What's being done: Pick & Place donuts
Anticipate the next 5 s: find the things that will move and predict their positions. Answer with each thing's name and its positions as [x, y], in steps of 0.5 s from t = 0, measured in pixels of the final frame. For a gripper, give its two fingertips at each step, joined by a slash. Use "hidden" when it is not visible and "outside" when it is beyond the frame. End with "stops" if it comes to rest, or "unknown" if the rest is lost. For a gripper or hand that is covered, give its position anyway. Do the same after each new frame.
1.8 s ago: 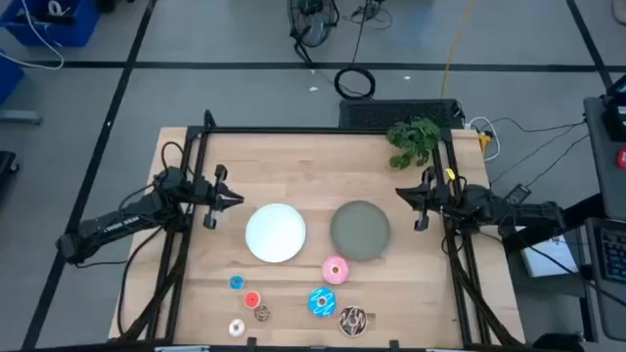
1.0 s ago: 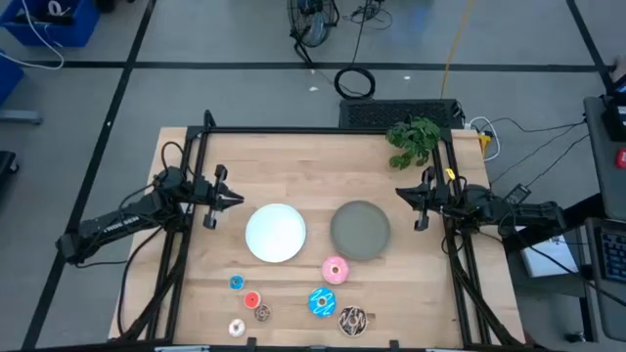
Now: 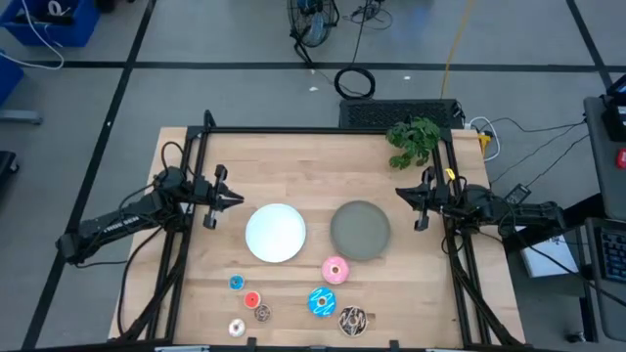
robot's left gripper: [245, 199]/[244, 201] [245, 199]/[244, 201] [245, 199]/[244, 201] [245, 199]/[244, 201] [245, 199]/[244, 201] [246, 191]/[245, 194] [246, 183]/[247, 186] [245, 180]/[245, 182] [242, 169]/[243, 171] [240, 166]/[241, 168] [239, 164]/[240, 166]
robot's right gripper: [395, 191]/[395, 191] [395, 191]/[395, 191] [395, 191]/[395, 191] [395, 191]/[395, 191] [396, 190]/[396, 190] [400, 189]/[400, 189] [375, 193]/[375, 193] [346, 232]/[346, 232] [354, 272]/[356, 262] [352, 293]/[354, 276] [350, 311]/[352, 294]

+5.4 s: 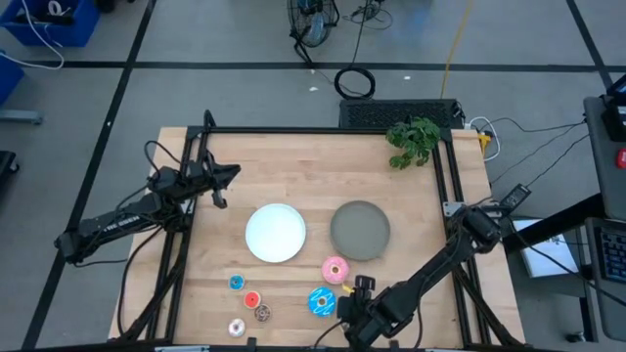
chocolate donut with white drizzle: [352, 321] [352, 321] hidden hidden hidden hidden [361, 214] [363, 220] [361, 221] [357, 219] [356, 218]
robot's right gripper: [347, 321]/[349, 305] [351, 324]/[353, 308] [352, 323]/[354, 309] [353, 315]/[353, 312] [354, 275]/[354, 274] [360, 218]/[360, 218] [359, 213]/[359, 213] [360, 216]/[360, 215] [358, 219]/[360, 212] [353, 217]/[357, 205] [349, 219]/[353, 206]

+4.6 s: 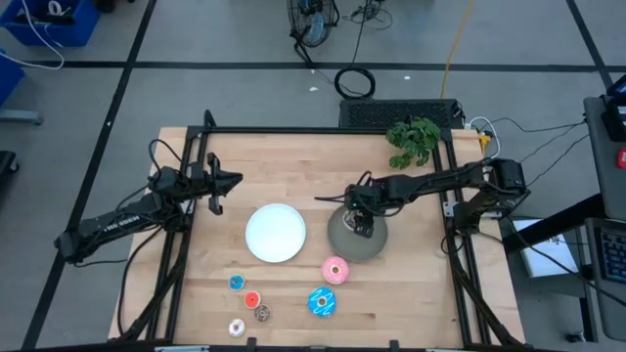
robot's right gripper: [355, 218]/[359, 205] [346, 228]/[348, 214] [329, 263]/[329, 256] [335, 258]/[335, 258] [328, 257]/[328, 256] [324, 259]/[324, 258] [327, 278]/[326, 276] [333, 291]/[330, 277] [335, 287]/[332, 276] [336, 286]/[333, 275] [332, 284]/[331, 281]

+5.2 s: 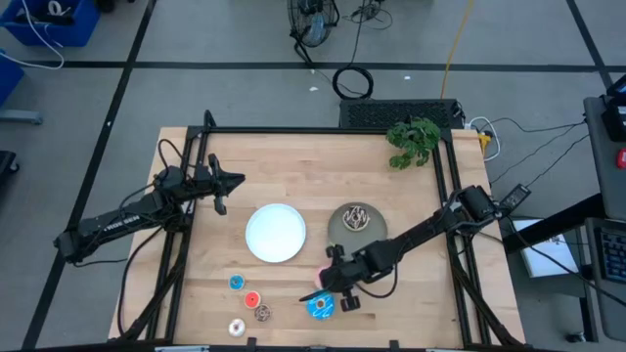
large pink donut: [329, 279] [335, 262] hidden hidden hidden hidden hidden [369, 246] stops
robot's right gripper: [325, 285]/[325, 285] [333, 270]/[333, 269] [358, 252]/[358, 251] [364, 250]/[364, 249] [364, 252]/[364, 250] [363, 259]/[365, 249] [359, 256]/[362, 244] [345, 276]/[344, 266] [324, 294]/[324, 293] [313, 281]/[313, 281] [305, 285]/[305, 285]

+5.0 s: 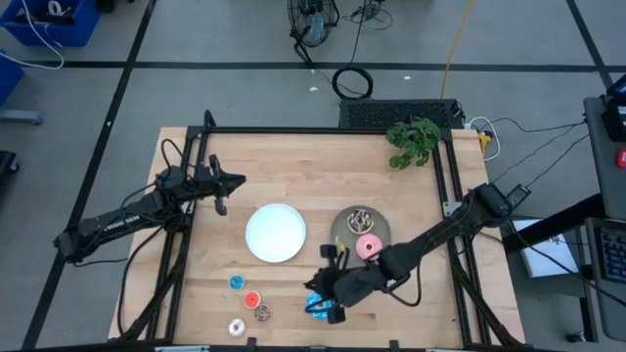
large blue donut: [320, 304] [320, 304] [320, 304] [320, 304] [320, 304] [320, 304] [320, 304] hidden hidden hidden [320, 282]
robot's right gripper: [305, 285]/[305, 285] [295, 291]/[295, 291] [298, 293]/[297, 287] [295, 290]/[296, 276] [294, 294]/[296, 278] [304, 295]/[307, 276] [313, 303]/[316, 284] [317, 305]/[320, 287] [324, 303]/[327, 290] [322, 299]/[322, 297] [317, 276]/[318, 275]

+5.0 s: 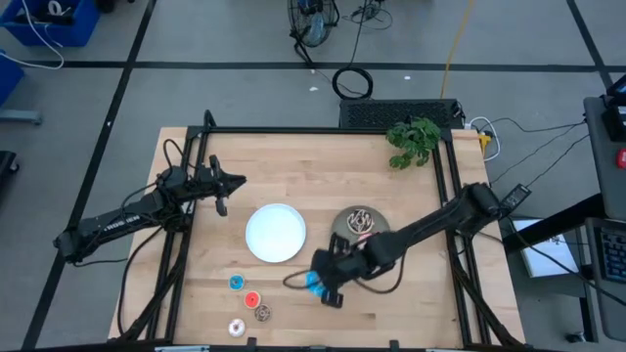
large blue donut: [320, 282] [334, 243] [339, 233] [339, 233] [339, 233] [339, 233] [339, 234] [338, 236] stops
robot's right gripper: [317, 276]/[318, 275] [331, 235]/[332, 234] [340, 226]/[341, 226] [336, 227]/[336, 226] [336, 228]/[336, 228] [336, 228]/[337, 228] [334, 229]/[335, 229] stops

